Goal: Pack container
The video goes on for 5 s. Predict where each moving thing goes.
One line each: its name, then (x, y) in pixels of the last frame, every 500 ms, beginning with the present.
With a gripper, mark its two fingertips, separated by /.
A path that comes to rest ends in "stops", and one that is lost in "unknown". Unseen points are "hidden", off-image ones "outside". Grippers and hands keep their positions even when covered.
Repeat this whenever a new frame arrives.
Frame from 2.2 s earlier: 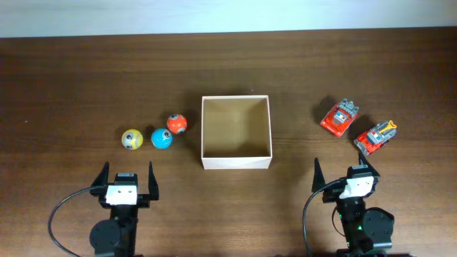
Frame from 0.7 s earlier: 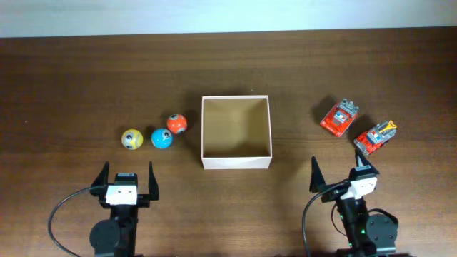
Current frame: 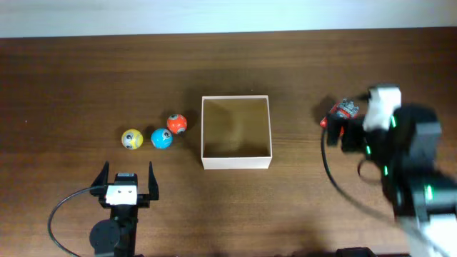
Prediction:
red toy truck with grey back: (339, 118) (339, 118) (339, 118) (339, 118) (339, 118) (339, 118) (339, 118) (341, 119) (340, 119) (320, 111) (301, 97)
robot's right gripper: (325, 111)/(366, 109) (303, 102)/(334, 113) (329, 103)/(355, 125) (327, 106)/(351, 128) (340, 105)/(364, 127) (329, 104)/(353, 124) (331, 110)/(352, 127) (335, 112)/(348, 123) (332, 112)/(345, 123) (311, 106)/(323, 115) (294, 89)/(303, 95)

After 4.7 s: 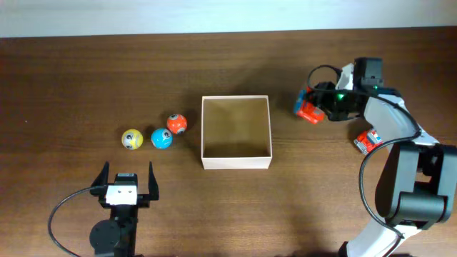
red toy truck with grey back: (311, 106) (293, 91) (261, 99) (232, 109) (220, 119) (225, 119) (224, 118) (222, 119) (221, 120) (220, 121) (217, 124)
robot's right gripper: (304, 96)/(315, 104) (289, 86)/(296, 90) (268, 89)/(270, 89) (222, 109)/(231, 108) (209, 120)/(224, 118) (217, 115)/(234, 114) (213, 116)/(230, 116) (212, 117)/(228, 117) (210, 118)/(229, 117) stops

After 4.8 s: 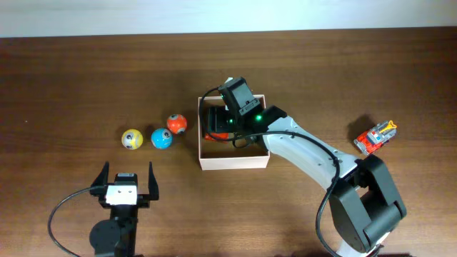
red toy truck with grey back: (217, 124) (217, 124) (217, 124) (217, 124) (217, 124) (216, 123) (214, 123) (214, 123) (212, 124) (208, 126) (214, 124)
robot's right gripper: (207, 118)/(231, 117) (222, 119)/(230, 118) (230, 117)/(234, 116) (233, 116)/(237, 116) (234, 119)/(237, 118) (226, 118)/(229, 118) (228, 124)/(231, 123) (226, 124)/(228, 125) (225, 124)/(227, 125) (219, 123)/(220, 123) (238, 113)/(239, 113)

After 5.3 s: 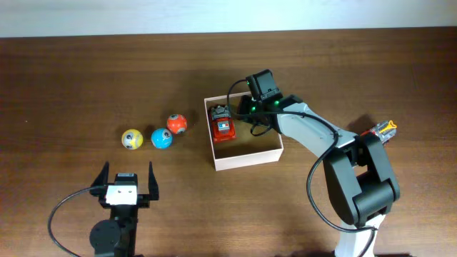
red toy truck with grey back: (222, 123) (222, 123) (217, 122) (215, 118) stops
white open cardboard box: (243, 131) (243, 131) (236, 131) (234, 128) stops
robot's right gripper: (243, 112)/(244, 113) (243, 128)/(243, 128) (229, 142)/(229, 142) (225, 136)/(225, 136) (228, 130)/(228, 130) (227, 113)/(235, 113) (246, 76)/(281, 77) (333, 79)/(366, 97) (377, 93)/(402, 120) (370, 122)/(392, 147) (362, 127)/(384, 151)

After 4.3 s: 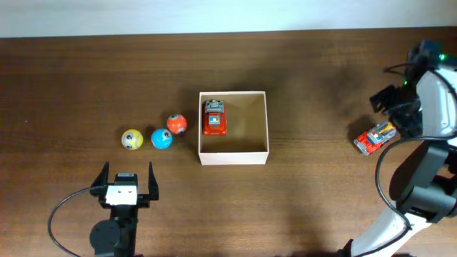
red toy truck with yellow crane: (376, 137) (376, 137) (376, 137) (374, 136) (365, 128) (343, 114) (306, 105) (261, 105) (241, 114) (241, 115) (243, 110)
robot's right gripper: (376, 112)/(399, 139) (364, 127)/(386, 151) (363, 128)/(383, 148) (367, 131)/(380, 144) (356, 123)/(370, 134) (330, 107)/(341, 115) (297, 96)/(302, 102) (252, 103)/(256, 105) (224, 121)/(238, 121) (232, 111)/(249, 112) (234, 105)/(251, 106)

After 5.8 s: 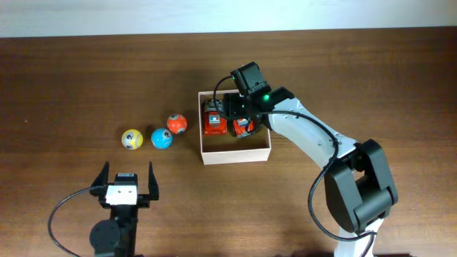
robot's right gripper: (226, 106)/(250, 106) (231, 108)/(252, 108) (232, 108)/(252, 107) (229, 110)/(249, 110) (229, 108)/(248, 112) (227, 105)/(246, 113) (224, 101)/(243, 111) (221, 101)/(241, 111) (234, 92)/(266, 97) (346, 64)/(381, 84) (393, 81)/(424, 109)

